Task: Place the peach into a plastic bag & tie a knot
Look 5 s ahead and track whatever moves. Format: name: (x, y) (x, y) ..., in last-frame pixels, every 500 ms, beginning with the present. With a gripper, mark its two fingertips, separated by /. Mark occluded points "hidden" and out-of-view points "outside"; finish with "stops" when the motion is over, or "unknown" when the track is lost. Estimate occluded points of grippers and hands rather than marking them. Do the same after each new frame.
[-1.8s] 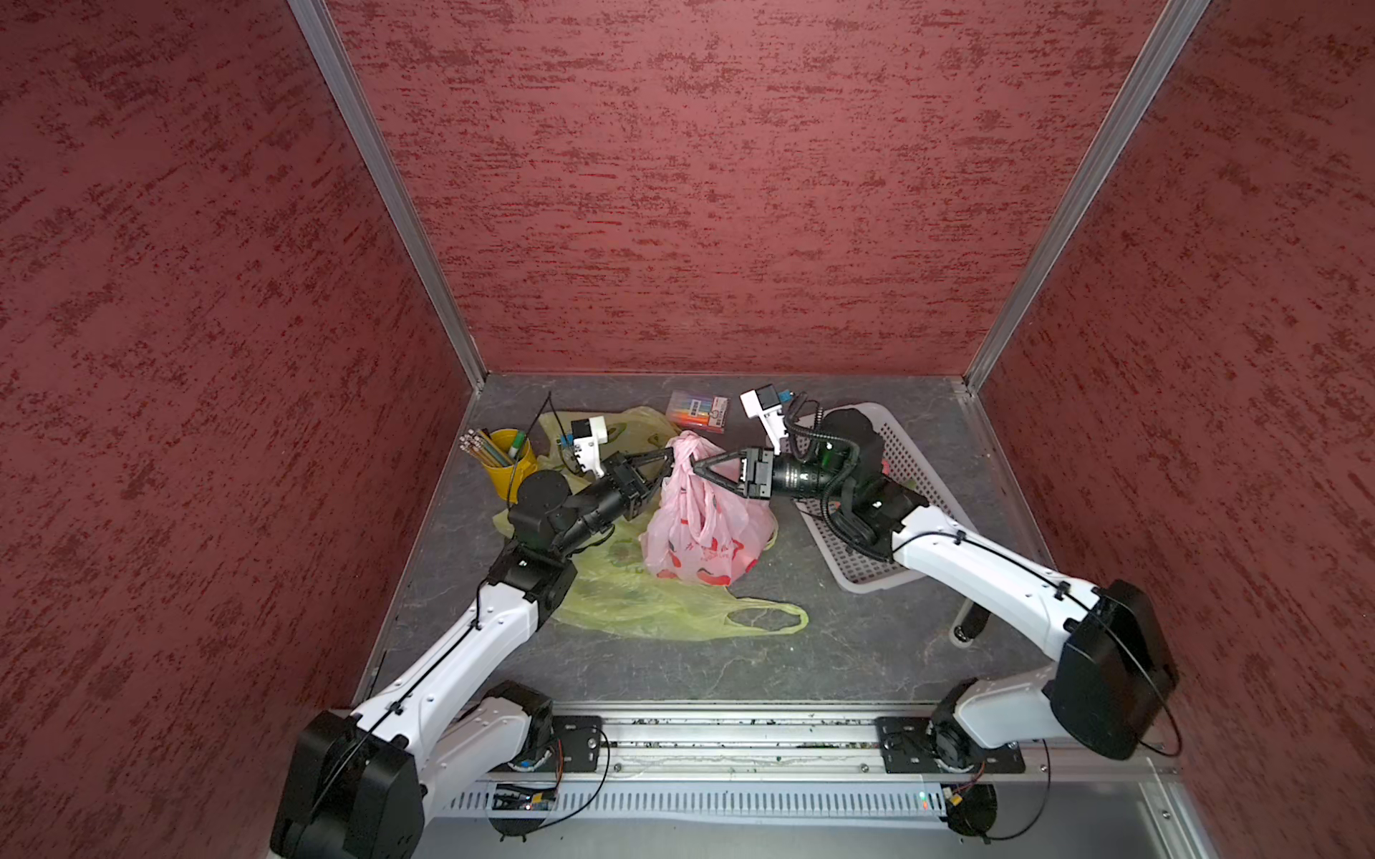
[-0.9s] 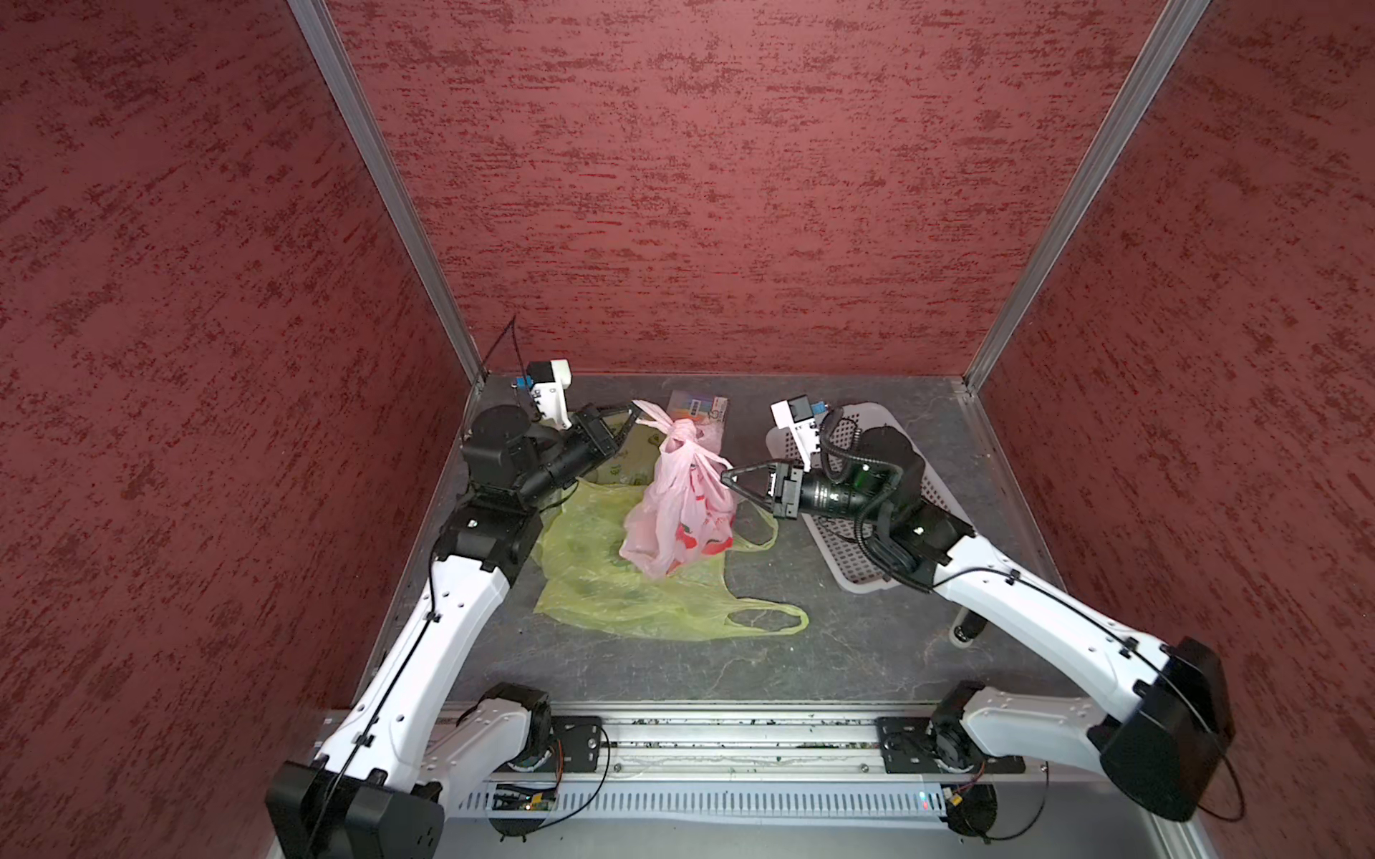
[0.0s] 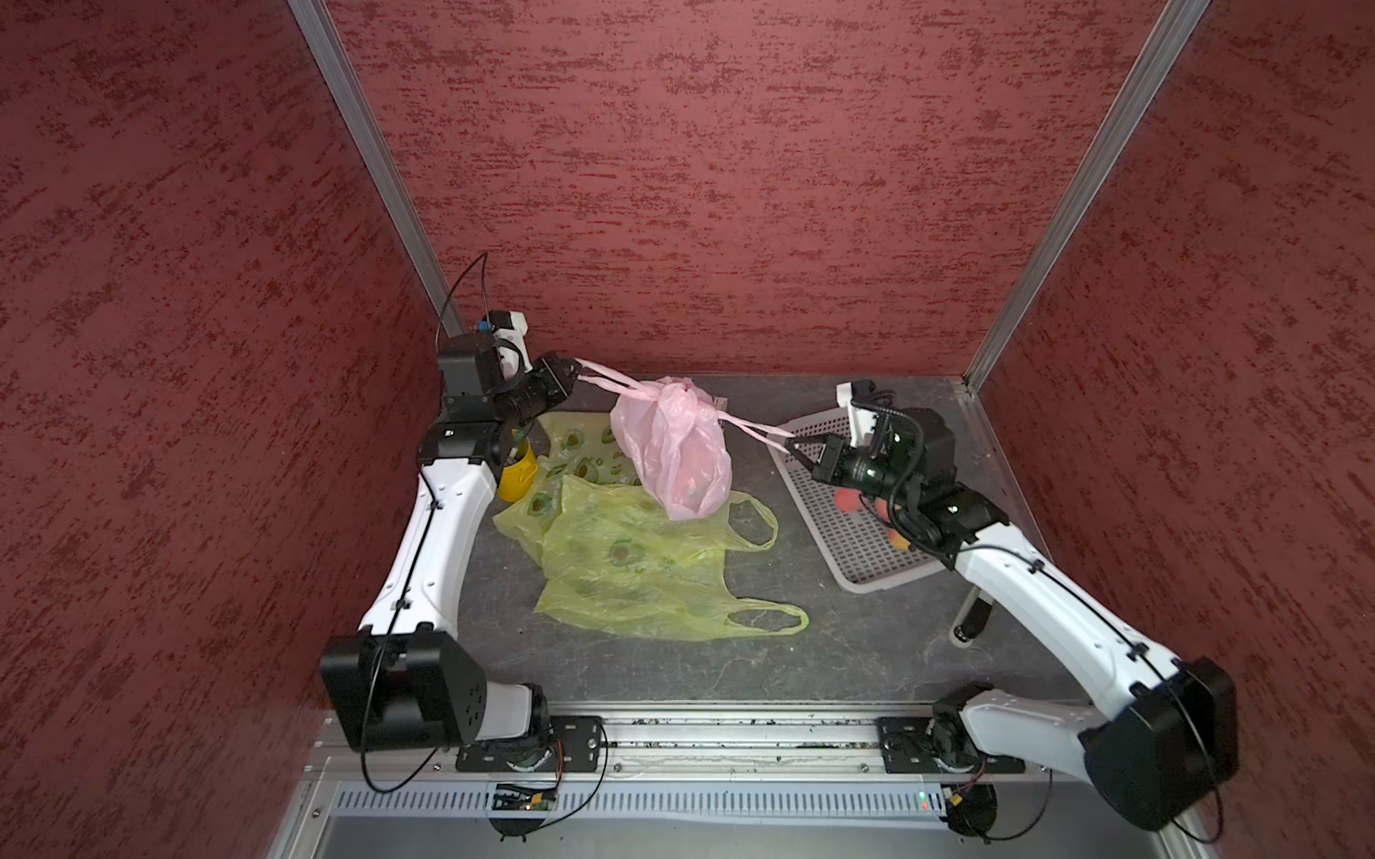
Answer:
pink plastic bag: (673, 445) (733, 412) stops
green avocado-print plastic bag: (651, 563) (651, 563) (651, 563) (651, 563) (651, 563) (651, 563) (651, 563) (650, 562) (644, 560) (635, 551) (629, 545)
robot's left gripper: (577, 365)/(577, 365) (597, 337)/(631, 315) (687, 496)/(733, 500) (697, 568)/(743, 578) (705, 585)/(717, 587) (702, 564)/(702, 564) (647, 577)/(669, 574) (649, 574)/(673, 569) (653, 572)/(693, 572) (634, 545)/(684, 545) (638, 536)/(691, 534)
robot's right gripper: (788, 444)/(788, 444) (818, 356)/(828, 363) (826, 384)/(844, 397) (829, 434)/(852, 447) (828, 452)/(850, 464) (764, 491)/(787, 497) (714, 543)/(745, 541) (716, 545)/(743, 538) (711, 543)/(711, 543) (686, 493)/(686, 493) (678, 487)/(678, 487)

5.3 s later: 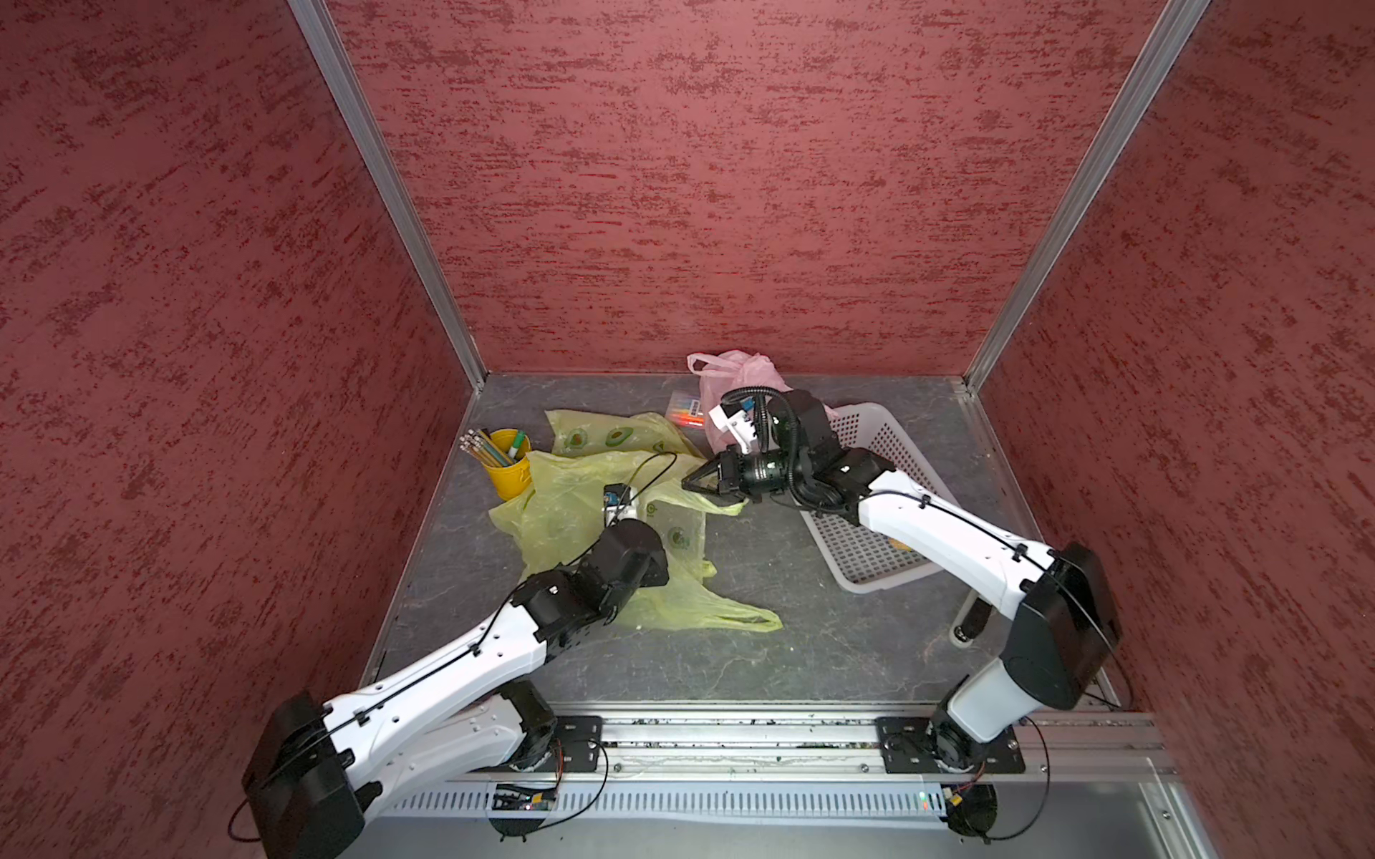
green avocado-print plastic bag: (625, 541) (690, 576) (698, 563) (698, 562) (698, 560) (698, 560) (697, 559) (694, 557) stops
pink peach: hidden (851, 492) (851, 492) hidden hidden (842, 496) (803, 504) (757, 513) (725, 526) (683, 529) (673, 528)
robot's left gripper: (649, 540)/(658, 539) (688, 531)/(688, 531) (705, 510)/(705, 510) (708, 505)/(709, 505) (707, 508)/(707, 508) (707, 508)/(707, 508) (708, 508)/(708, 508) (706, 501)/(706, 501) (711, 502)/(711, 502) (705, 494)/(705, 494) (703, 494)/(703, 494)
robot's right gripper: (684, 483)/(684, 483) (715, 418)/(731, 418) (832, 394)/(879, 412) (842, 436)/(876, 448) (828, 493)/(872, 506) (826, 481)/(868, 494) (833, 451)/(858, 459) (739, 493)/(755, 486) (717, 497)/(740, 495) (712, 491)/(745, 491) (846, 432)/(893, 446)

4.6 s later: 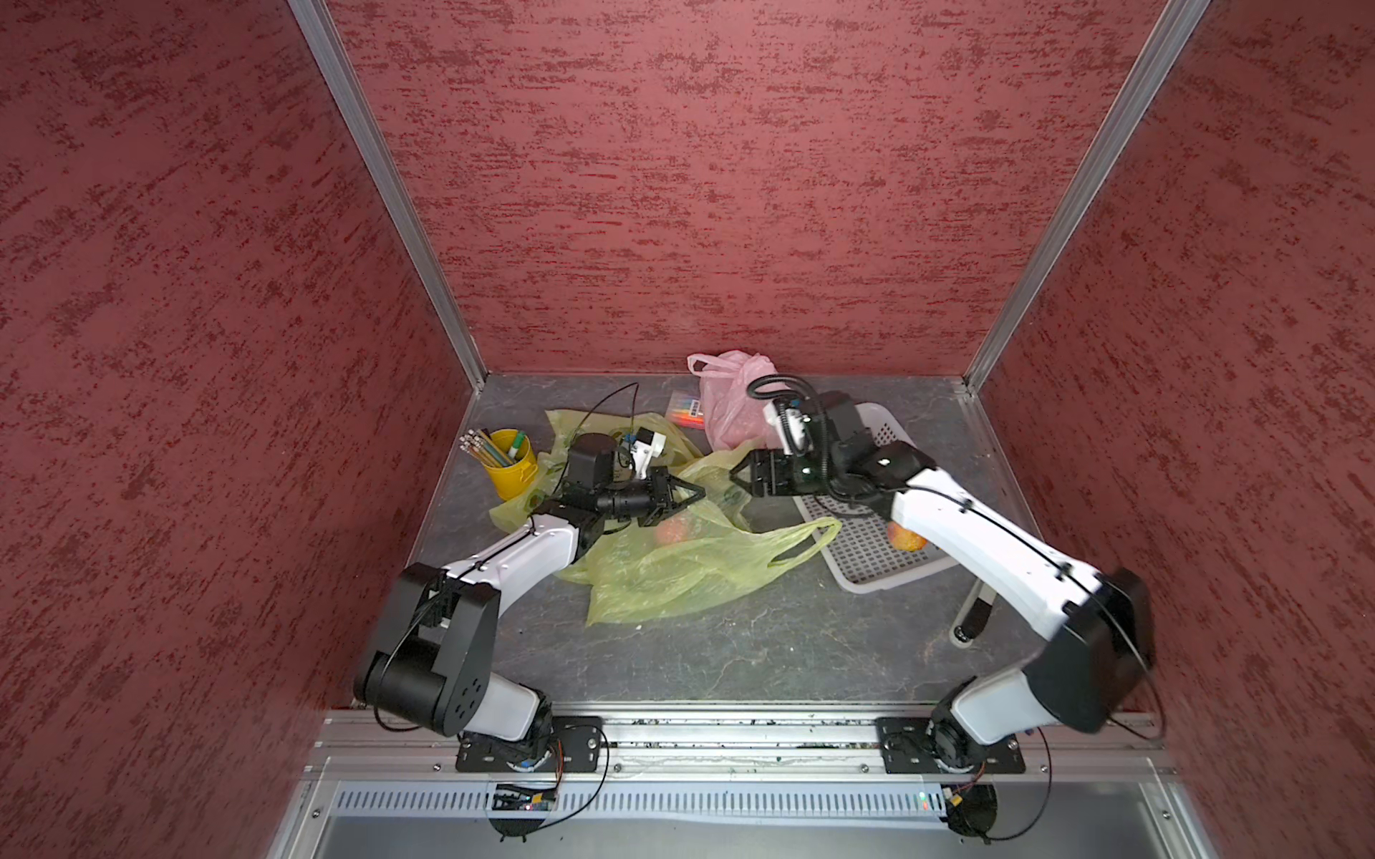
green avocado-print plastic bag: (692, 548) (692, 548) (692, 548) (692, 548) (691, 548) (690, 549) (688, 548) (685, 545) (683, 544) (670, 535) (657, 526)
pink peach: (673, 528) (673, 528) (673, 529) (674, 532) (676, 532) (678, 531) (676, 548) (672, 572) (668, 576) hidden hidden
pink peach: hidden hidden (884, 504) (874, 503) (822, 503) (758, 504) (717, 516) (692, 530) (677, 530) hidden hidden
robot's left gripper: (704, 493)/(704, 493) (703, 494)/(703, 494) (706, 497)/(706, 497) (708, 499)/(708, 499) (710, 501)/(710, 501) (708, 499)/(708, 499) (704, 493)/(704, 493) (697, 491)/(697, 491) (695, 492)/(695, 492) (694, 493)/(695, 493) (659, 472)/(681, 464)
robot's right gripper: (732, 475)/(765, 476) (850, 462)/(899, 476) (865, 493)/(915, 506) (862, 490)/(893, 498) (807, 449)/(829, 453) (725, 510)/(745, 510) (695, 490)/(726, 499) (728, 471)/(758, 477) (792, 503)/(832, 514) (797, 523)/(807, 528) (741, 452)/(741, 452)

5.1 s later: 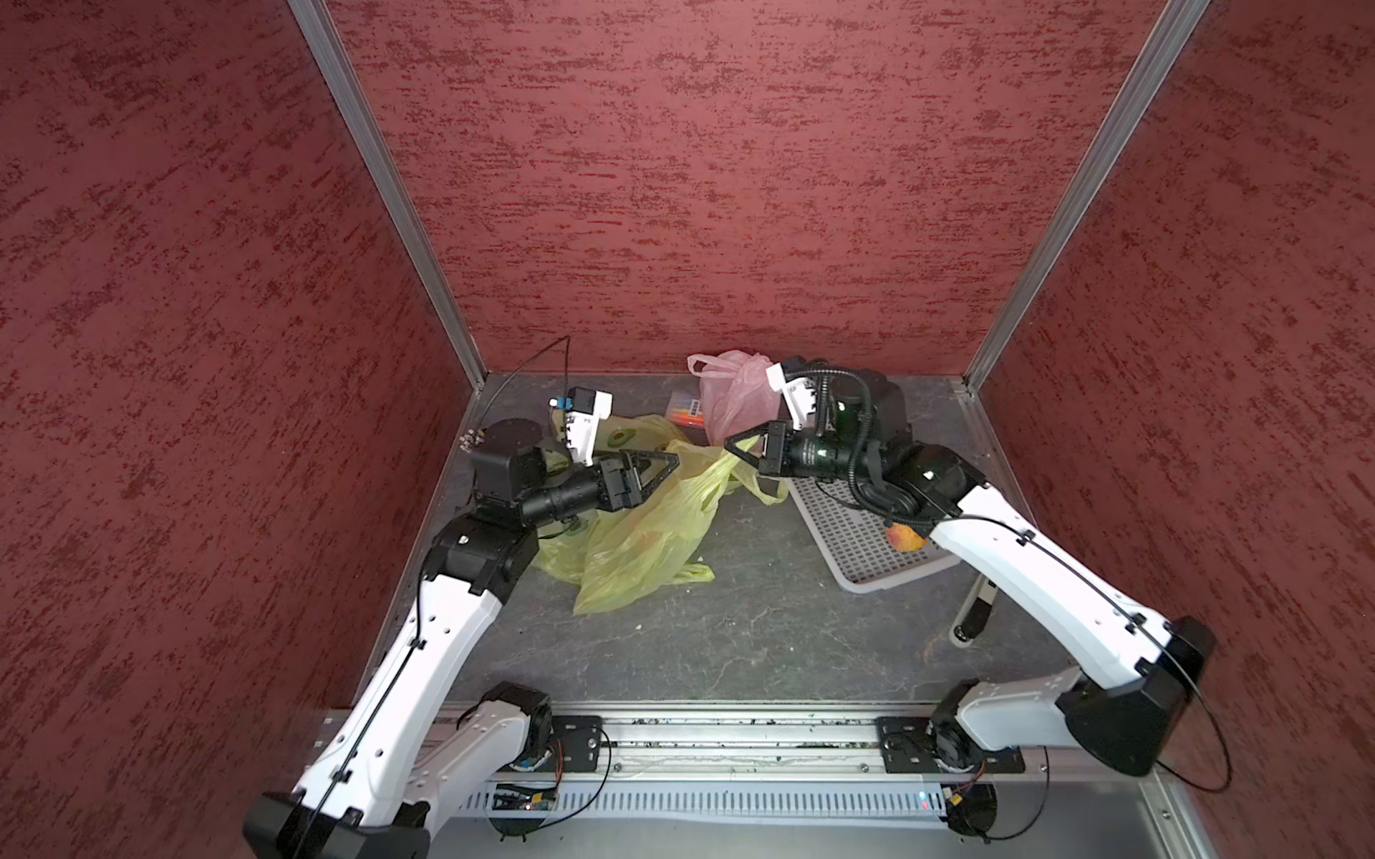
green avocado-print plastic bag: (655, 526) (647, 530) (647, 530) (640, 526) (634, 522) (632, 522) (645, 520) (686, 549) (714, 535) (724, 521) (728, 526)
pink peach: hidden hidden hidden hidden hidden hidden hidden (724, 629) (736, 598) (743, 580) (741, 584)
pink peach: hidden hidden hidden hidden (668, 522) (667, 522) (662, 533) (683, 608) (709, 608) (721, 588) (724, 588)
robot's left gripper: (652, 461)/(677, 461) (678, 466)/(713, 487) (684, 452)/(699, 458) (661, 454)/(661, 454) (647, 450)/(648, 450) (644, 449)/(644, 449) (626, 455)/(627, 455) (656, 466)/(656, 466) (678, 459)/(678, 459) stops
robot's right gripper: (725, 446)/(725, 446) (686, 440)/(686, 440) (683, 442)/(683, 442) (726, 424)/(752, 427) (733, 500)/(766, 494) (719, 517)/(743, 509) (734, 467)/(734, 467) (718, 424)/(718, 424) (726, 406)/(761, 409) (667, 398)/(692, 395) (658, 409)/(658, 409)

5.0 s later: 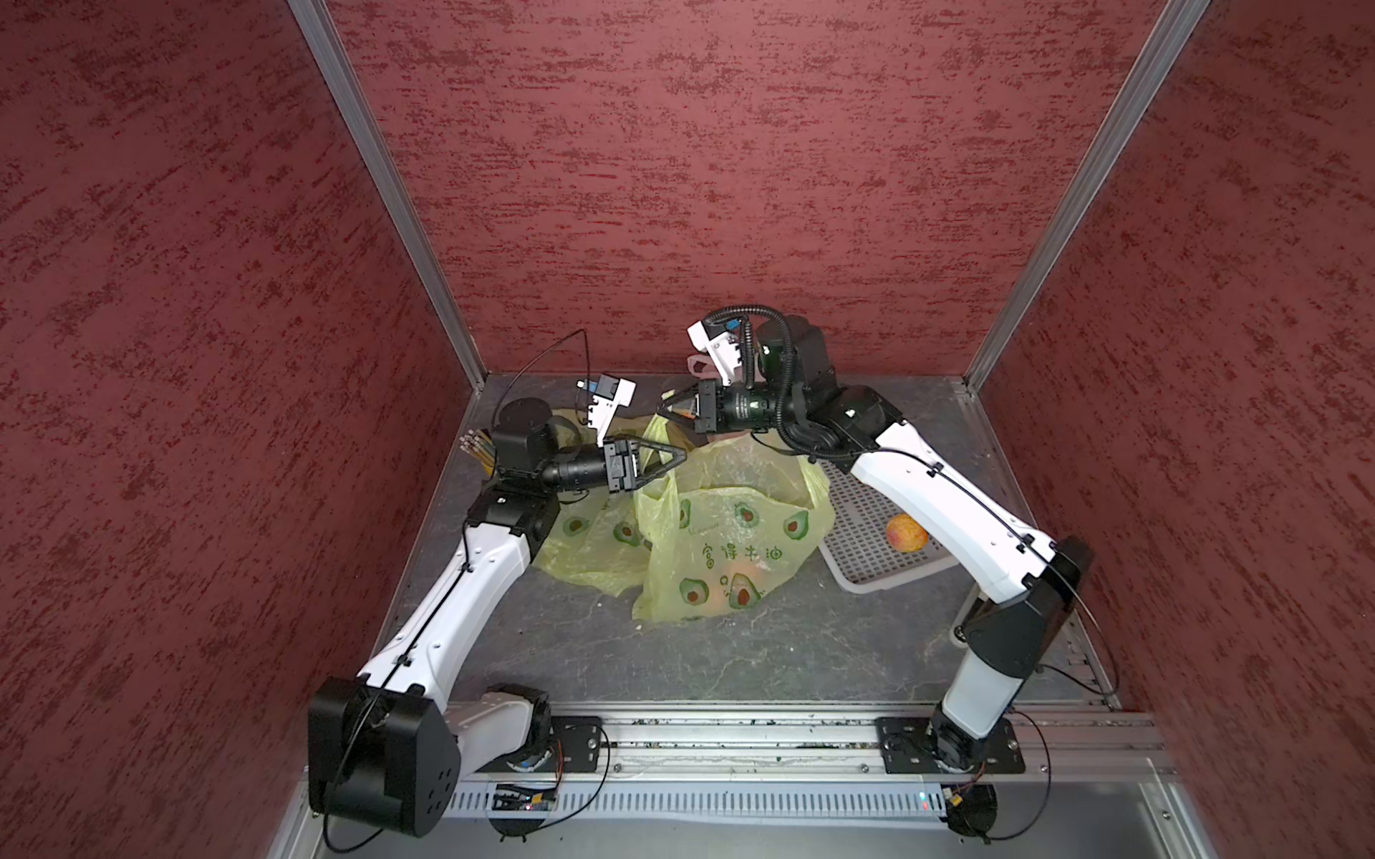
green avocado-print plastic bag: (728, 526) (726, 513) (724, 510) (717, 506) (709, 505) (707, 505) (714, 505) (715, 512) (705, 518) stops
pink peach: (741, 584) (730, 571) (723, 569) (710, 569) (703, 571) (702, 571) (709, 571) (715, 576) (707, 582) stops
pink peach: (724, 588) (711, 578) (704, 576) (692, 574) (688, 573) (687, 573) (720, 567) stops
robot's left gripper: (679, 452)/(684, 455) (637, 424)/(682, 434) (633, 440)/(671, 446) (649, 437)/(650, 437) (639, 434)/(639, 434) (640, 435)/(640, 435) (641, 442)/(641, 442) (647, 463)/(647, 463) (642, 452)/(642, 452) stops
robot's right gripper: (658, 409)/(658, 409) (651, 384)/(651, 384) (640, 383)/(640, 383) (644, 373)/(663, 376) (767, 397)/(813, 394) (756, 434)/(794, 428) (773, 410)/(776, 409) (770, 380)/(777, 378) (734, 415)/(768, 408) (736, 389)/(781, 379) (740, 391)/(766, 385)

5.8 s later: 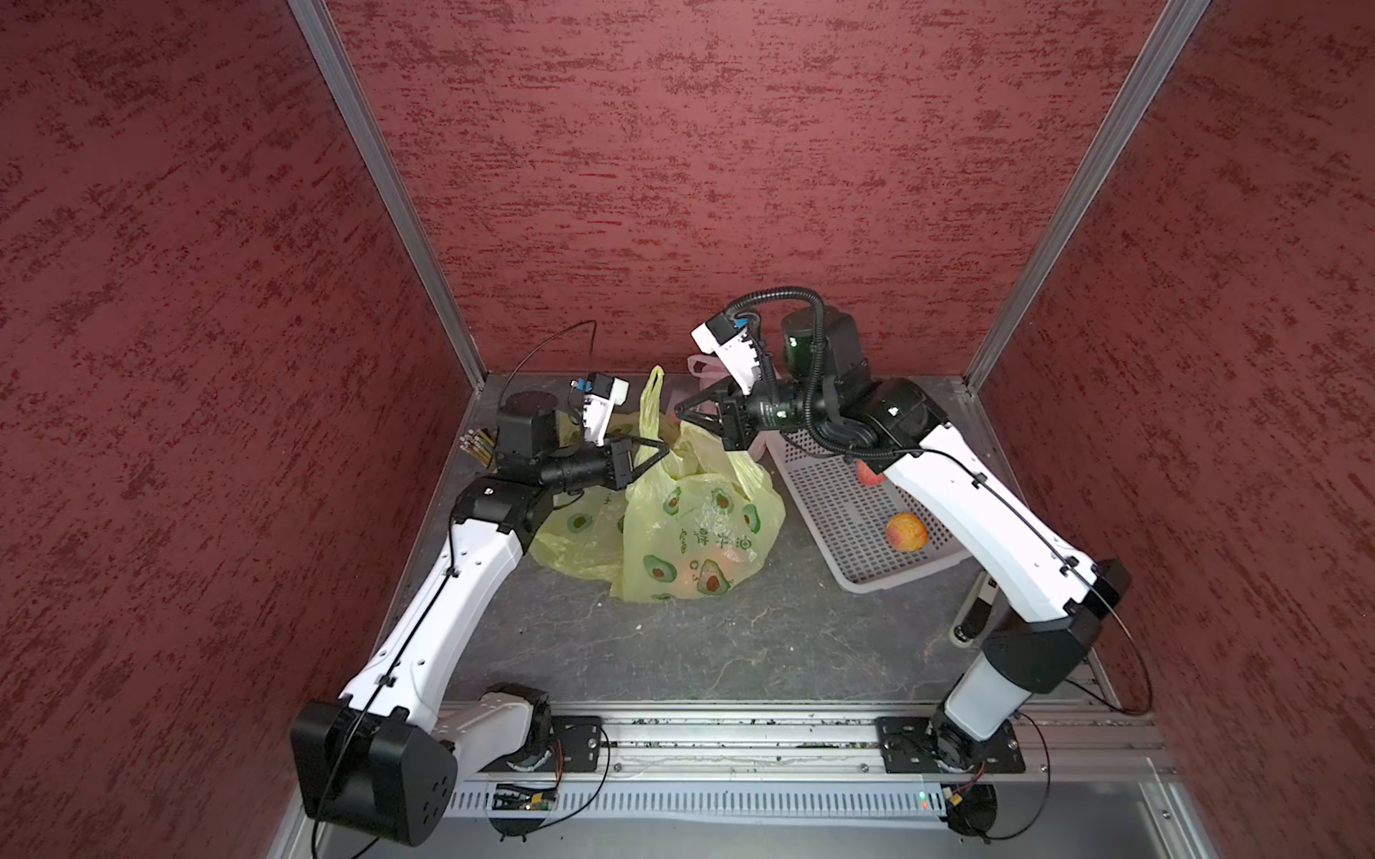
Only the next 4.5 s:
green avocado-print plastic bag: (700, 513) (700, 513) (705, 518) (712, 525) (719, 528) stops
pink peach: (705, 573) (697, 569) (696, 570) (700, 576) (707, 581) (711, 579) (718, 576) (733, 567) (732, 571) (726, 578)
robot's left gripper: (667, 449)/(667, 449) (669, 431)/(669, 431) (728, 455)/(728, 455) (727, 461)/(735, 473) (711, 460)/(718, 472) (722, 461)/(725, 472) (730, 457)/(732, 465) (741, 452)/(743, 454) (742, 456)/(742, 456) (740, 477)/(740, 477)
robot's right gripper: (678, 411)/(678, 411) (664, 433)/(664, 433) (666, 422)/(666, 422) (670, 429)/(670, 429) (681, 430)/(681, 430) (672, 432)/(672, 432) (668, 426)/(668, 426) (675, 424)/(675, 424) (690, 422)/(697, 417) (720, 390)/(736, 392)

